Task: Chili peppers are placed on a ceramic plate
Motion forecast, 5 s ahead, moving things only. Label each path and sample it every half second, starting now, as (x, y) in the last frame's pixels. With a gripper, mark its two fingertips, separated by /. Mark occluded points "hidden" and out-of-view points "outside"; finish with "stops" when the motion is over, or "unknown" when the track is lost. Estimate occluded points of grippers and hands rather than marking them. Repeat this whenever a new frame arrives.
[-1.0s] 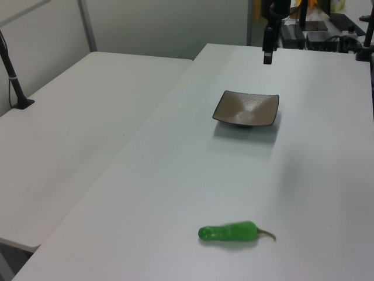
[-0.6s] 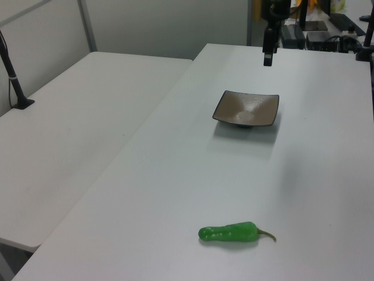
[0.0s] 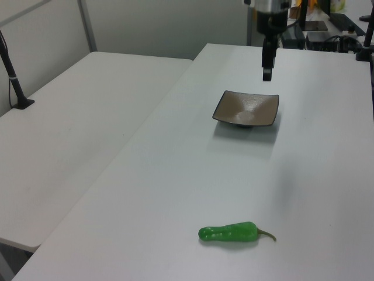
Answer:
green chili pepper: (233, 232) (233, 232) (233, 232) (233, 232) (233, 232) (232, 232) (231, 228) (229, 204) (240, 136) (248, 79) (256, 56)
gripper: (271, 68)/(268, 80) (263, 101)/(266, 115) (251, 140)/(254, 157) (246, 183)/(246, 206) (243, 210)/(243, 236) (238, 217)/(240, 242) (238, 226)/(238, 238) (230, 210)/(230, 222) (244, 141)/(243, 151) (255, 78)/(254, 84) (262, 53)/(261, 58)

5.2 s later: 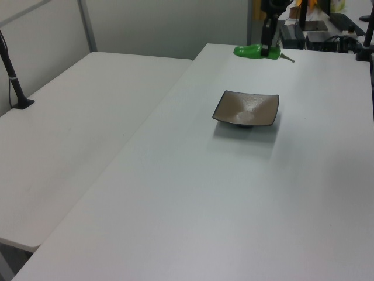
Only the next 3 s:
green chili pepper: (260, 52) (252, 77) (246, 96) (243, 104) (243, 105) stops
gripper: (267, 53)/(265, 57) (259, 78)/(256, 82) (252, 98)/(249, 103) (250, 103)/(247, 108) (250, 105)/(247, 110) (251, 105)/(247, 112) (252, 98)/(245, 108)

